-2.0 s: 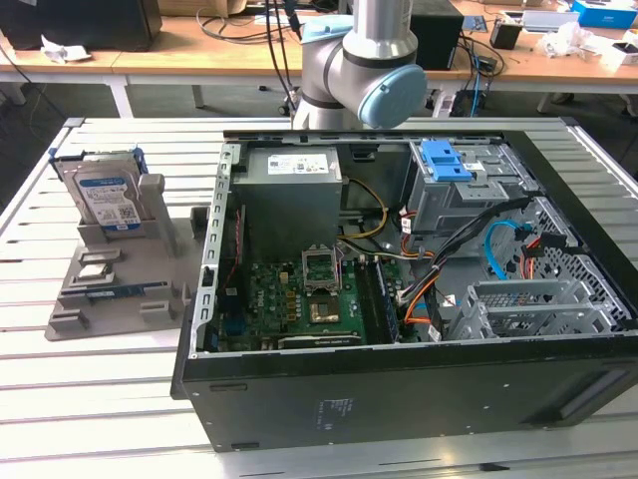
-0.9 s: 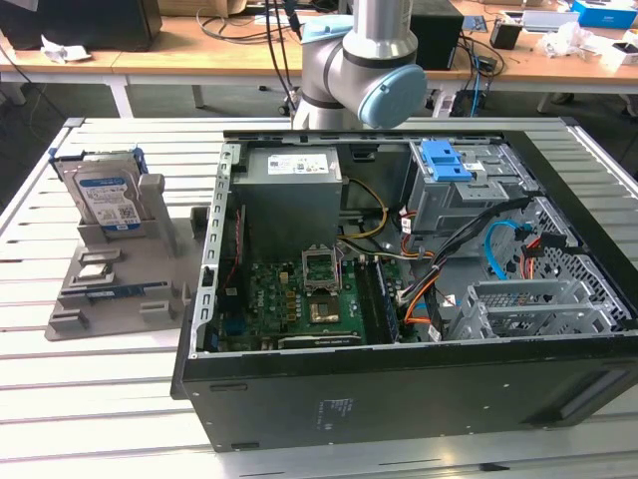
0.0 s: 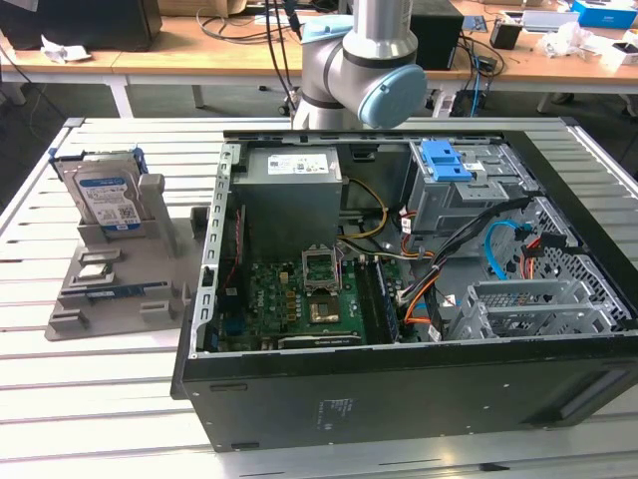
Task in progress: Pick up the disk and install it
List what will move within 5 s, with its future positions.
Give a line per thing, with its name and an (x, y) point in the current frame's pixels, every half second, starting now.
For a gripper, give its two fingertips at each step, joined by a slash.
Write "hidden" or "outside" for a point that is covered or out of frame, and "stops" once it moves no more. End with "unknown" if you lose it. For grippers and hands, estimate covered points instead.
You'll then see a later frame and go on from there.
gripper: outside (1, 132)/outside (5, 126)/outside (13, 125)/outside (33, 121)/(14, 143) (49, 117)/(31, 138) (60, 115)/(43, 136) (68, 115)/(52, 136) (73, 118)/(58, 139) (78, 121)/(63, 142) (84, 126)/(70, 147)

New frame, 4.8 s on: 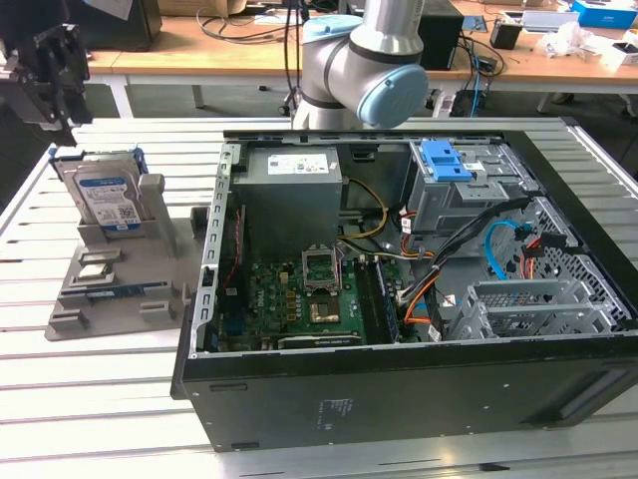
gripper: (83, 124)/(68, 145) (90, 133)/(76, 154) (88, 142)/(76, 163) (88, 144)/(77, 164) (91, 152)/(80, 172) (94, 157)/(83, 178) (96, 162)/(86, 183) (99, 168)/(90, 188) stops

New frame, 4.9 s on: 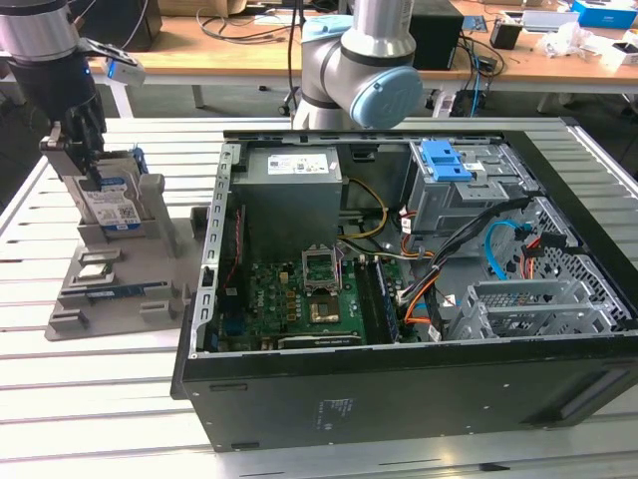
hard disk in blue caddy: (107, 195) (107, 194) (107, 192) (107, 191) (105, 186) (101, 177) (98, 169) (95, 163) (93, 156) (90, 149) (87, 142)
gripper: (101, 169)/(93, 190) (100, 174)/(95, 186) (100, 174)/(95, 186) (101, 174)/(95, 186) (98, 167)/(92, 179) (94, 157)/(88, 169) (90, 148)/(84, 160) (87, 142)/(81, 154) (84, 135)/(78, 147) (81, 129)/(75, 141) (78, 121)/(71, 133)

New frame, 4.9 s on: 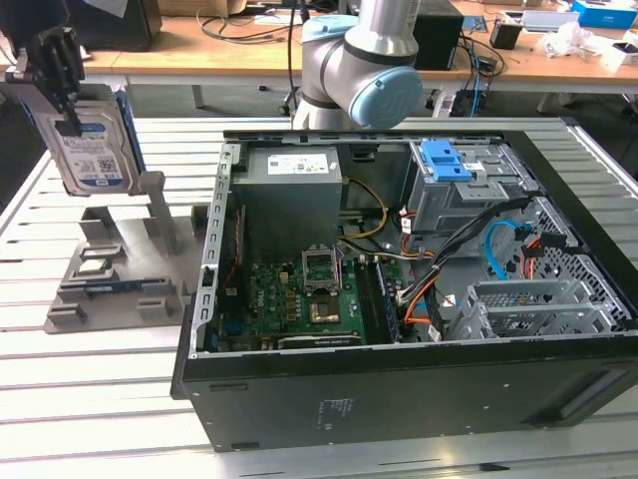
hard disk in blue caddy: (88, 144) (85, 137) (83, 130) (80, 120) (76, 110) (72, 99) (69, 89) (65, 79) (60, 66) (54, 52) (46, 31)
gripper: (79, 123)/(72, 135) (75, 115)/(69, 127) (72, 108)/(65, 119) (67, 95)/(59, 107) (63, 87)/(55, 98) (58, 76)/(50, 87) (54, 65)/(45, 76) (48, 53)/(39, 63) (43, 40)/(33, 50) (36, 24)/(26, 34) outside/(14, 9)

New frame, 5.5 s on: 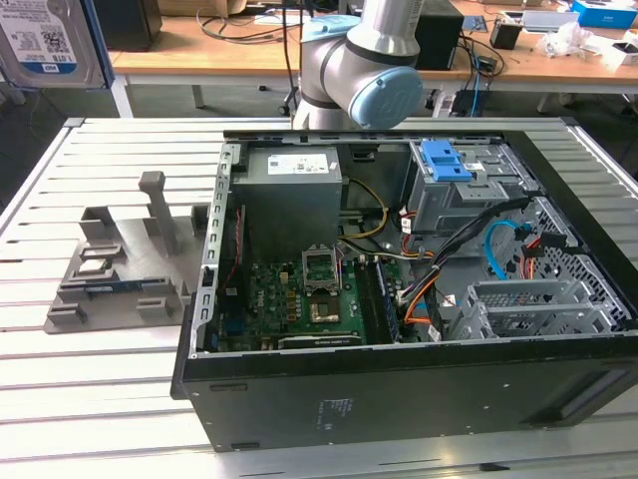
hard disk in blue caddy: (41, 17) (35, 10) (33, 6) (35, 6) (42, 6) (51, 6) (59, 6) (73, 6) (93, 6) (113, 6) (134, 6)

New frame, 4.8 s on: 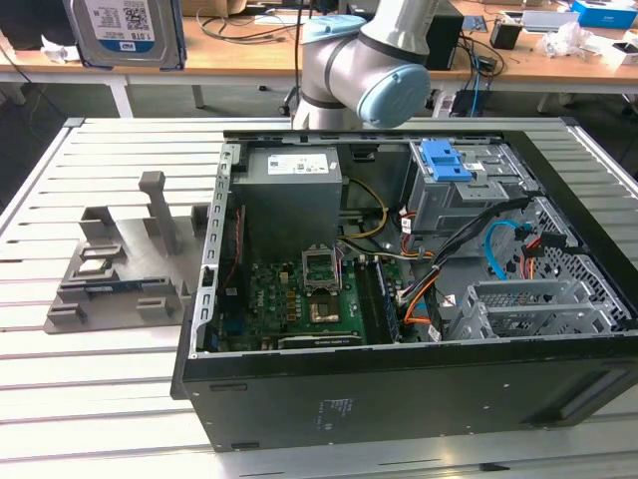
hard disk in blue caddy: (124, 6) (149, 6) (171, 6) (189, 6) (212, 6) (236, 6) (260, 6) (288, 6) (312, 6) (326, 6) (334, 7)

